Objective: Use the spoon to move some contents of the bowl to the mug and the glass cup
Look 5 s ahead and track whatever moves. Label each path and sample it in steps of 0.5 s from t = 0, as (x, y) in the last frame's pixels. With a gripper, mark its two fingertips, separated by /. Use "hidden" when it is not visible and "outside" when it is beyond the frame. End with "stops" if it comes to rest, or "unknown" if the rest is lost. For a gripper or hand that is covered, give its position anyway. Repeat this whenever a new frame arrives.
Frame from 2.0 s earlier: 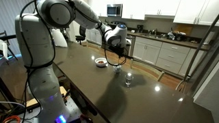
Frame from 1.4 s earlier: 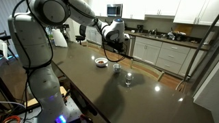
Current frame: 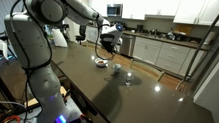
spoon: (110, 57) (107, 59) (106, 60) (108, 59) stops
gripper: (107, 51)/(107, 51) (104, 56)/(104, 55) (104, 57)/(104, 57) (107, 57)/(106, 57) (109, 59)/(108, 59) stops

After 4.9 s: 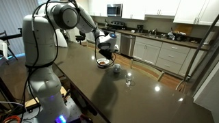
spoon: (108, 60) (108, 60) (107, 61) (106, 61) (106, 61) (106, 60) (106, 59) (109, 59) (112, 58) (115, 57) (118, 59)
gripper: (107, 59)/(107, 59) (107, 59)/(107, 59) (106, 60)/(106, 59) (106, 60)/(105, 60) (104, 60)/(104, 59) (104, 59)/(104, 58) (106, 57)/(106, 56) (108, 56)/(108, 56) (111, 55)/(111, 54) (114, 54)/(114, 54) (117, 56)/(117, 55)

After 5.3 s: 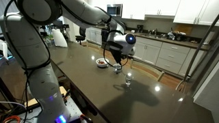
spoon: (119, 60) (120, 62) (121, 63) (125, 66) (128, 69) (131, 72) (132, 75) (132, 77) stops
gripper: (119, 56)/(119, 56) (120, 57)/(120, 57) (121, 58)/(121, 58) (127, 61)/(126, 61) (130, 63)/(130, 63) (134, 66)/(134, 66) (135, 70)/(134, 69) (134, 73)/(134, 73) stops

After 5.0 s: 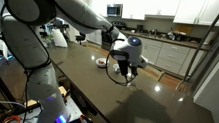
spoon: (131, 77) (132, 75) (132, 73) (130, 69) (124, 63) (114, 58) (107, 59) (104, 62) (105, 64) (106, 65) (107, 67)
gripper: (133, 74)/(133, 73) (132, 72)/(132, 72) (132, 69)/(132, 69) (132, 65)/(131, 65) (126, 58)/(125, 58) (116, 53)/(116, 53) (108, 54)/(108, 54) (104, 58)/(104, 57) (104, 61)/(104, 61) (105, 62)/(104, 62) (108, 66)/(107, 63)

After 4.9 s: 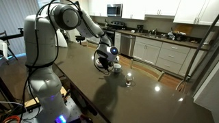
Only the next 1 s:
gripper: (108, 65)/(106, 63) (116, 67)/(111, 62) (122, 63)/(116, 60)

